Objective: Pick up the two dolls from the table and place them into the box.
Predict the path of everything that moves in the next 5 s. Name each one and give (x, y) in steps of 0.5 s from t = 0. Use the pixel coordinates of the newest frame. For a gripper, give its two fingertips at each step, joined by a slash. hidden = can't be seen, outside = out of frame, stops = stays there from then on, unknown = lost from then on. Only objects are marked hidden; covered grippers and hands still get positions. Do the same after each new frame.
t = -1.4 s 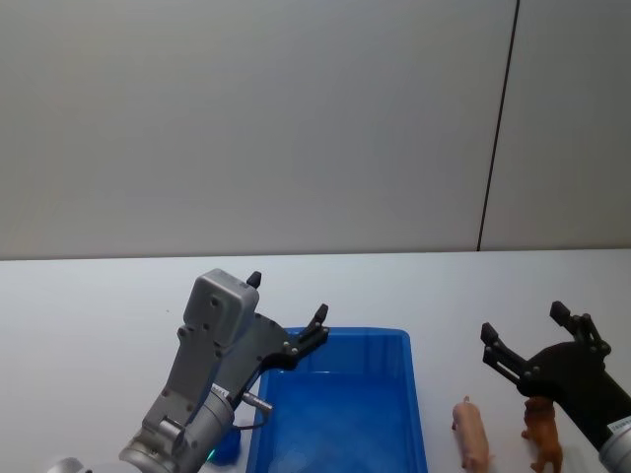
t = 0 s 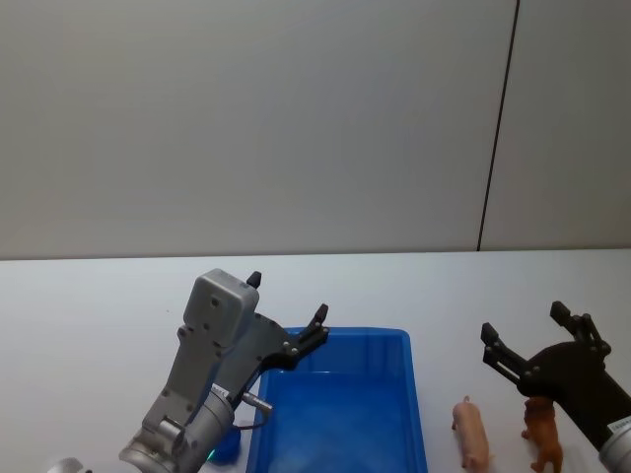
brown toy lion: (542, 431) (542, 431) (542, 431) (542, 431) (542, 431) (542, 420) (521, 396) (469, 379) (411, 398) (351, 442) (339, 451)
robot's right gripper: (486, 330)/(551, 308) (498, 344)/(563, 325) (514, 386)/(579, 372) (512, 426)/(575, 415) (513, 451)/(557, 443) (533, 445)/(552, 442) (520, 415)/(539, 411) (465, 398)/(482, 392) (395, 399)/(410, 391) (347, 410)/(382, 388) (362, 405)/(416, 376)

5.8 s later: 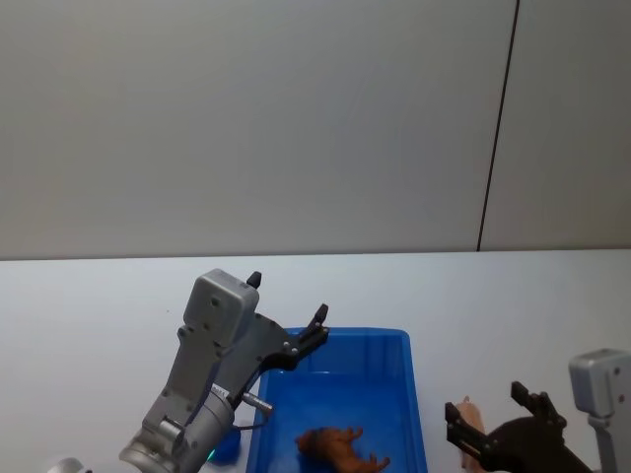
brown toy lion: (339, 451) (339, 451) (339, 451) (339, 451) (339, 451) (339, 452) (337, 452) (326, 455) (319, 457) stops
pink toy pig: (471, 437) (471, 437) (471, 437) (471, 427) (471, 402) (443, 393) (372, 407) (366, 406) stops
robot's left gripper: (257, 277)/(319, 308) (257, 277)/(319, 308) (257, 277)/(319, 308) (257, 277)/(319, 308) (257, 277)/(319, 308) (257, 277)/(319, 308) (257, 277)/(319, 308) (257, 277)/(319, 308) (257, 277)/(319, 308) (257, 277)/(319, 308) (242, 284)/(304, 314)
robot's right gripper: (448, 410)/(511, 389) (458, 436)/(520, 417) (448, 455)/(506, 436) (463, 451)/(497, 441) (476, 429)/(498, 422) (451, 383)/(473, 374) (385, 358)/(414, 341) (351, 356)/(404, 324) (394, 352)/(451, 329) (439, 360)/(500, 343) (456, 363)/(518, 349)

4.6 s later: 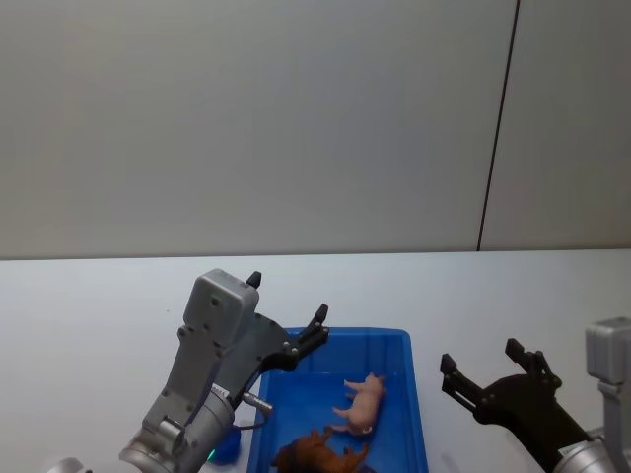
blue chess pawn: (220, 439) (220, 439) (220, 439) (220, 439) (220, 439) (220, 438) (220, 437) (219, 421) (231, 377) (269, 360) (304, 388)
robot's left gripper: (257, 277)/(319, 308) (233, 289)/(296, 317) (199, 317)/(261, 341) (182, 358)/(240, 380) (173, 387)/(229, 410) (181, 400)/(231, 424) (202, 412)/(228, 426) (210, 405)/(223, 413) (219, 355)/(229, 361) (265, 320)/(279, 331) (316, 304)/(354, 341)
robot's right gripper: (445, 361)/(506, 345) (457, 364)/(520, 350) (461, 365)/(524, 351) stops

